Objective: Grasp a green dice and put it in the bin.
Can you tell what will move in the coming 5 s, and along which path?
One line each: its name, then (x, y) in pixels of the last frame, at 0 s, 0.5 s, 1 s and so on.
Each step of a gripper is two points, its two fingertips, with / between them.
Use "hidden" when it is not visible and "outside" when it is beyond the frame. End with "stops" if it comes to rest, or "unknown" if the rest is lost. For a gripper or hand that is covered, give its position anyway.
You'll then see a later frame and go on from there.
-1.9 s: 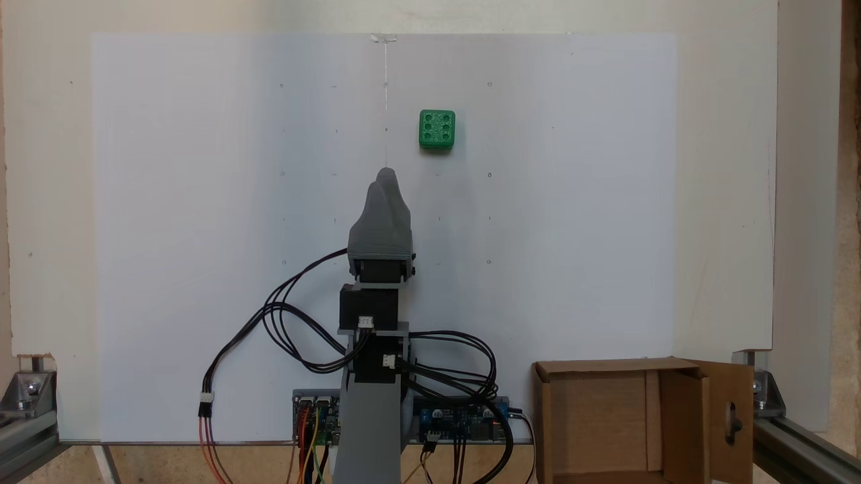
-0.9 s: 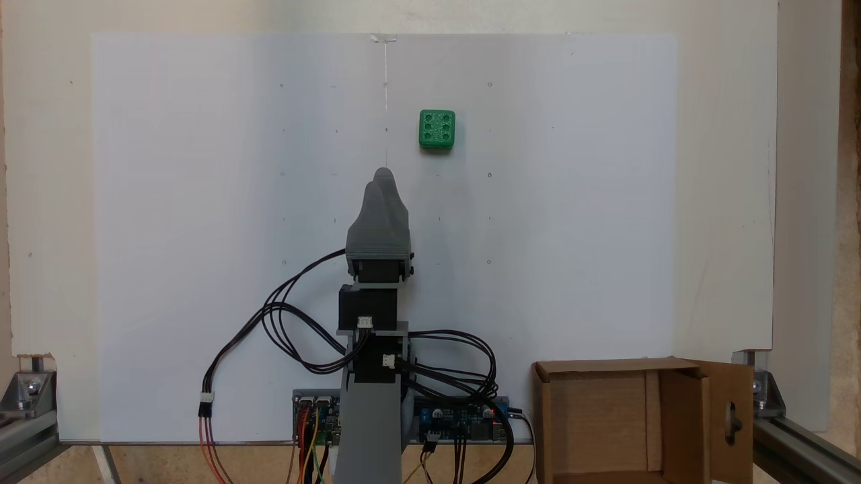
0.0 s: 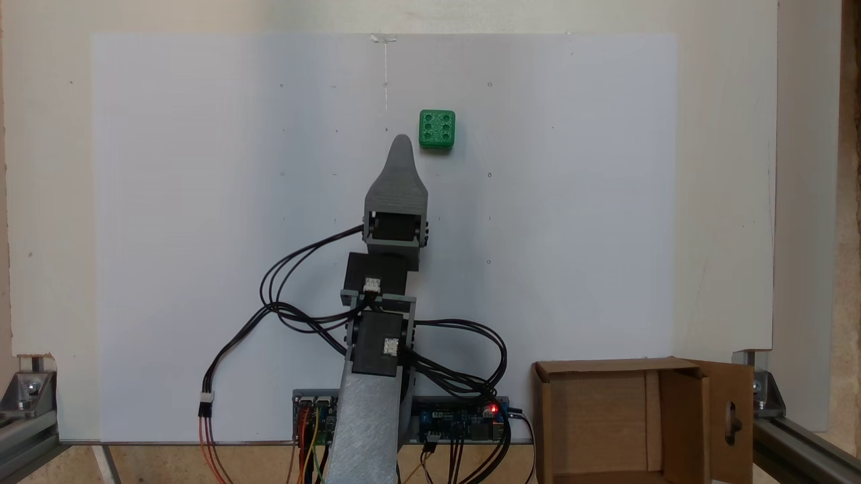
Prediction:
gripper: (399, 133)/(399, 162) (404, 151)/(400, 200) (454, 130)/(435, 187) (442, 113)/(440, 174) (440, 100)/(439, 159) (446, 87)/(441, 146) (442, 88)/(436, 144) (441, 87)/(435, 142) (440, 91)/(435, 144) stops

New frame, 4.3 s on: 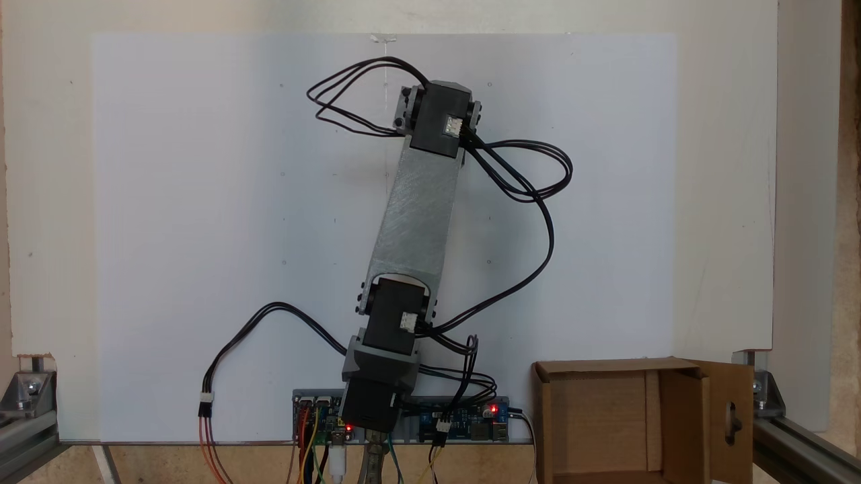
green dice: hidden hidden hidden hidden hidden hidden hidden hidden (612, 352) (615, 371) (621, 402)
gripper: (440, 93)/(434, 146) (439, 98)/(434, 148) (441, 91)/(435, 141) (443, 92)/(437, 142) (441, 102)/(437, 144) (440, 116)/(437, 142) (437, 123)/(434, 151) (439, 122)/(434, 154) (609, 250)/(581, 269) (652, 419)/(622, 422) (665, 431)/(618, 435)

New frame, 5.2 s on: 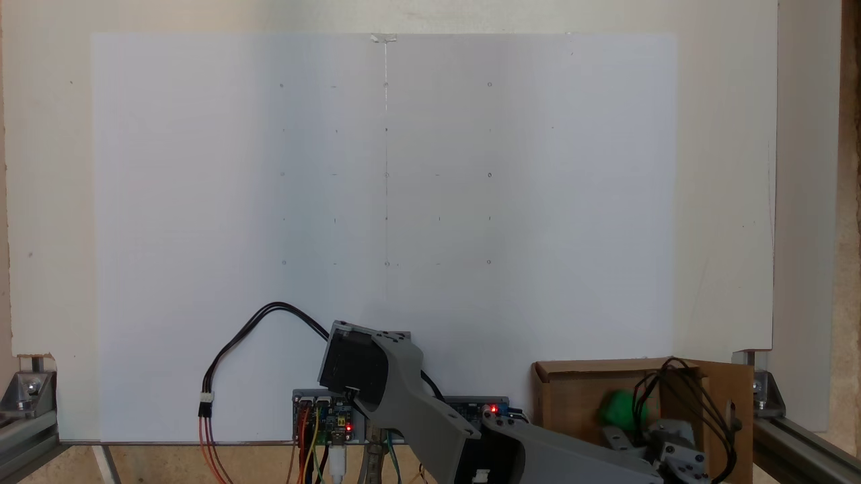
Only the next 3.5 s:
green dice: (623, 414) (599, 422) stops
gripper: (687, 429)/(631, 433) (771, 263)/(695, 278) (401, 56)/(398, 118) (368, 113)/(373, 157) (390, 122)/(392, 151) (387, 153)/(390, 166) (379, 189)/(384, 184) (379, 189)/(384, 184)

